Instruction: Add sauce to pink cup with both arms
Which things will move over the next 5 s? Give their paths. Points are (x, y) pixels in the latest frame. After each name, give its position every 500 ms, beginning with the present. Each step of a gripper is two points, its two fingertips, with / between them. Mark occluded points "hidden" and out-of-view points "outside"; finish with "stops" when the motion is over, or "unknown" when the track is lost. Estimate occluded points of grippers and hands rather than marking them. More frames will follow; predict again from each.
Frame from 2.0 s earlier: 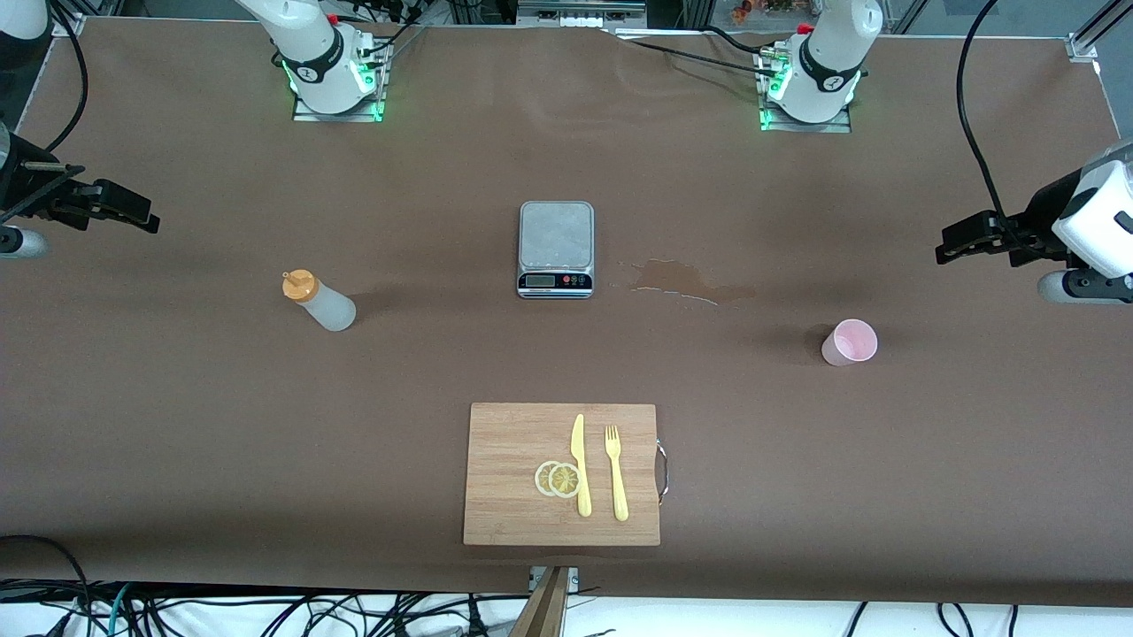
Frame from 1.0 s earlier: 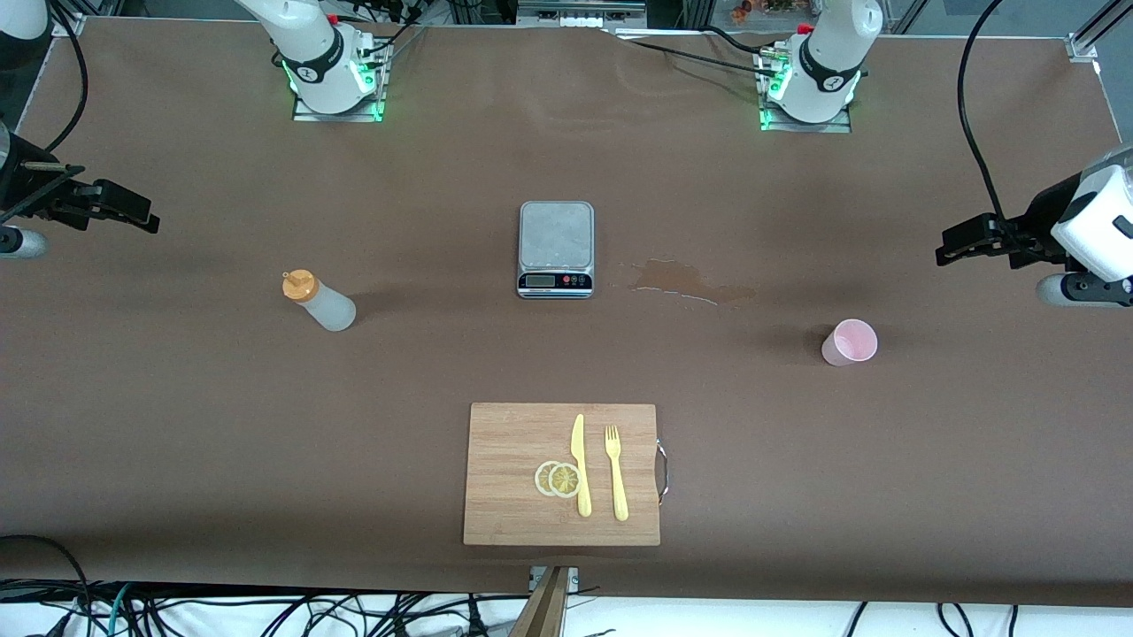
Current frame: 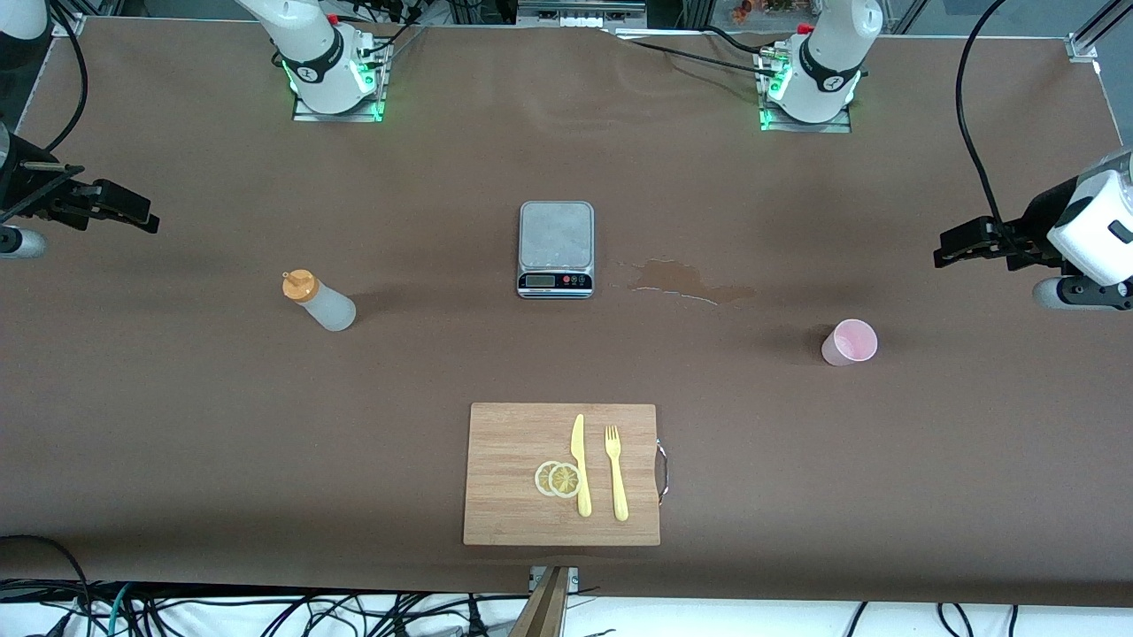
pink cup: (850, 343) (850, 343) (850, 343) (850, 343) (850, 343) (850, 343) (850, 343) (850, 344) (850, 345) (794, 338) (670, 285)
robot's left gripper: (938, 260)/(1005, 262) (937, 261)/(1004, 264) (932, 270)/(996, 272) (886, 307)/(943, 308) (872, 322)/(922, 325) (866, 329)/(913, 332) (858, 333)/(903, 336) (858, 336)/(889, 338) (870, 342)/(872, 342) (814, 341)/(816, 341) (687, 286)/(689, 286)
robot's right gripper: (88, 224)/(153, 227) (90, 224)/(155, 227) (90, 224)/(155, 227) (90, 224)/(155, 227) (90, 224)/(155, 227) (93, 225)/(159, 227) (109, 226)/(176, 225) stops

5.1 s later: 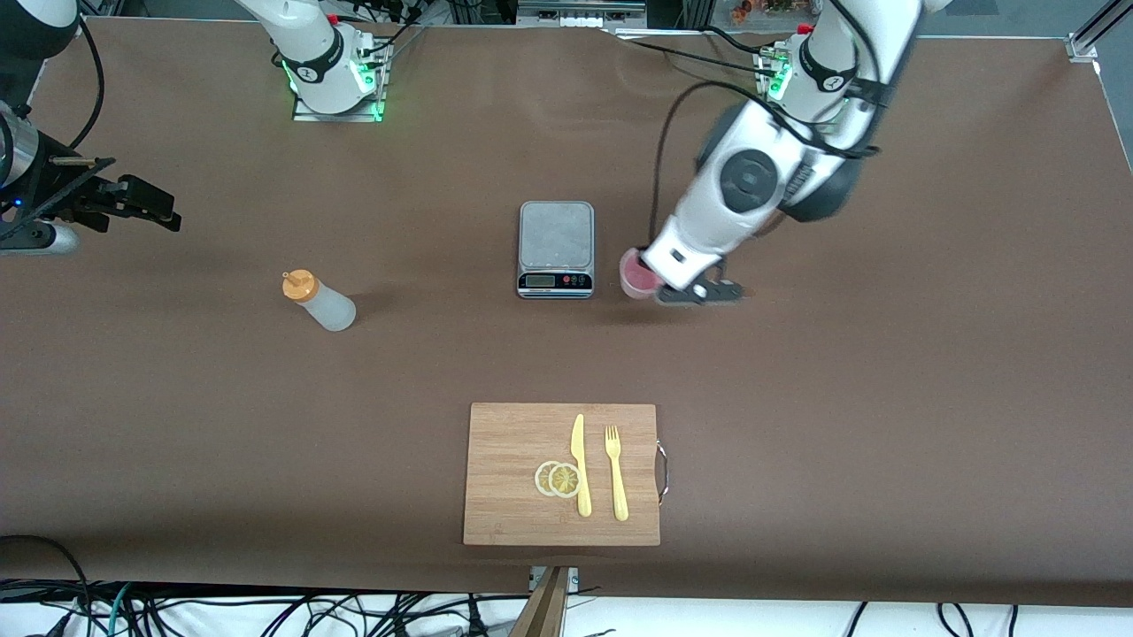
pink cup: (643, 273) (570, 218) (559, 223) (554, 232) stops
robot's left gripper: (661, 270)/(663, 270) (583, 210)/(585, 210) (568, 214)/(570, 214) (568, 224)/(570, 224) (554, 224)/(581, 222) (566, 223)/(617, 221) (667, 261)/(724, 260) (852, 292)/(911, 291) (913, 285)/(974, 285) stops
robot's right gripper: (108, 226)/(175, 225) (108, 226)/(175, 225) (108, 226)/(175, 225) (108, 226)/(175, 225) (108, 226)/(175, 225) (113, 227)/(180, 225) (127, 230)/(191, 218) (146, 264)/(187, 228) (191, 306)/(203, 256) (234, 323)/(234, 272) (264, 318)/(259, 269)

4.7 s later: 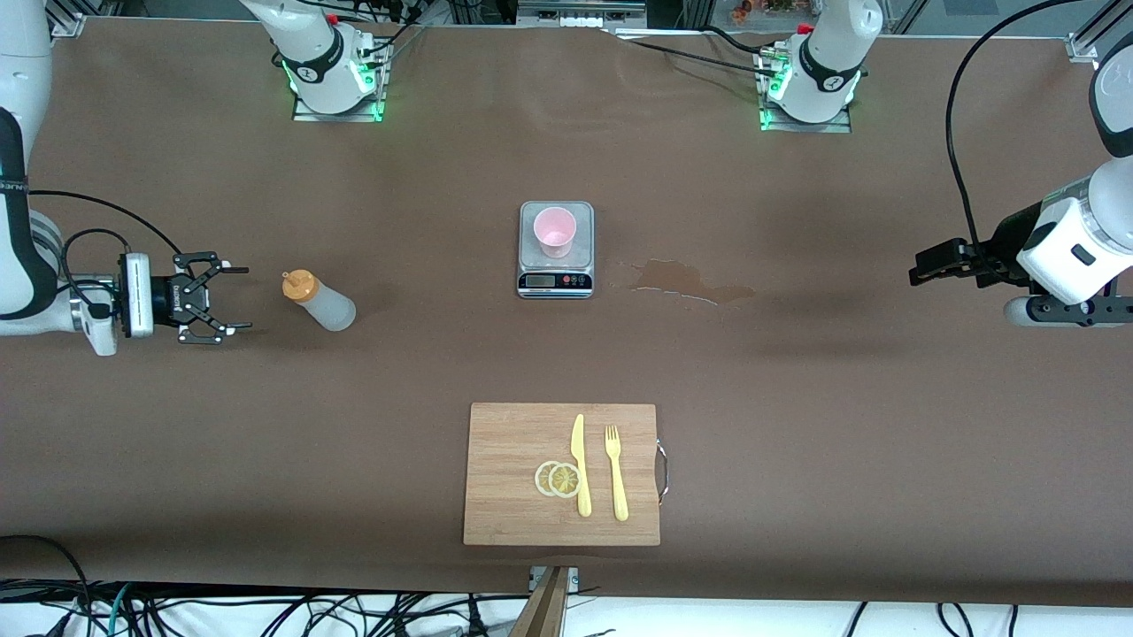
sauce bottle with orange cap: (320, 301) (320, 301) (320, 301) (325, 300) (338, 303) (371, 291) (427, 271) (448, 254) (465, 237) (473, 223) (476, 216)
robot's right gripper: (252, 322)/(249, 272) (274, 316)/(268, 269) (311, 316)/(303, 272) (330, 308)/(324, 278) (348, 311)/(340, 287) (387, 304)/(376, 279) (431, 285)/(425, 266) (460, 258)/(458, 240) (478, 242)/(478, 225) (475, 237)/(475, 220) (478, 228)/(479, 212)

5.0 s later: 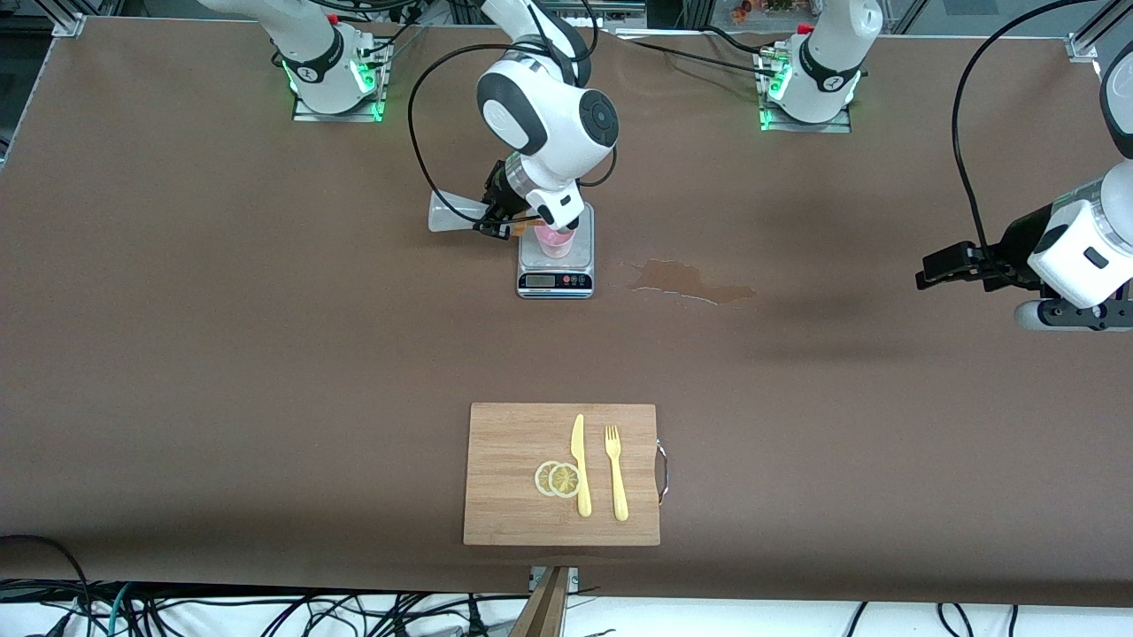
sauce bottle with orange cap: (476, 216) (479, 218) (472, 227) (464, 236) (441, 253) (378, 272) (338, 280) (296, 285) (284, 287) stops
robot's right gripper: (478, 228)/(479, 212) (480, 231)/(482, 215) (484, 236)/(486, 220) (477, 242)/(479, 224) (445, 267)/(445, 249) (386, 283)/(384, 264) (350, 289)/(346, 272) (303, 289)/(300, 272) (297, 293)/(293, 273) (288, 307)/(279, 263) (240, 311)/(228, 261)

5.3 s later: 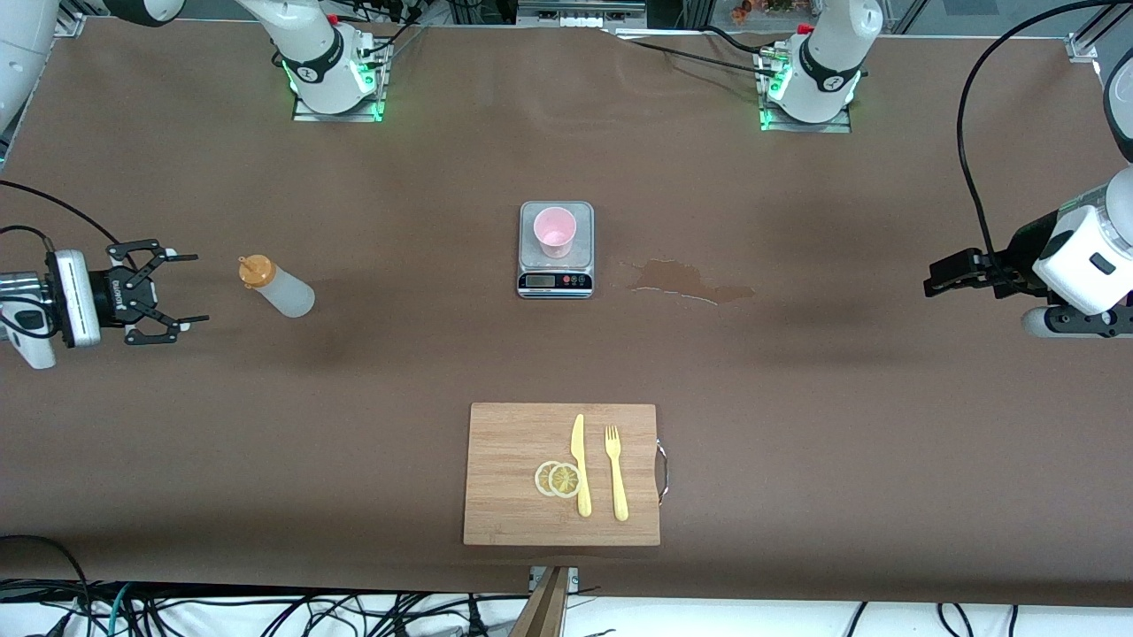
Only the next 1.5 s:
robot's right gripper: (208, 314)/(198, 259) (188, 311)/(193, 251) (142, 304)/(181, 252) (116, 258)/(179, 235)

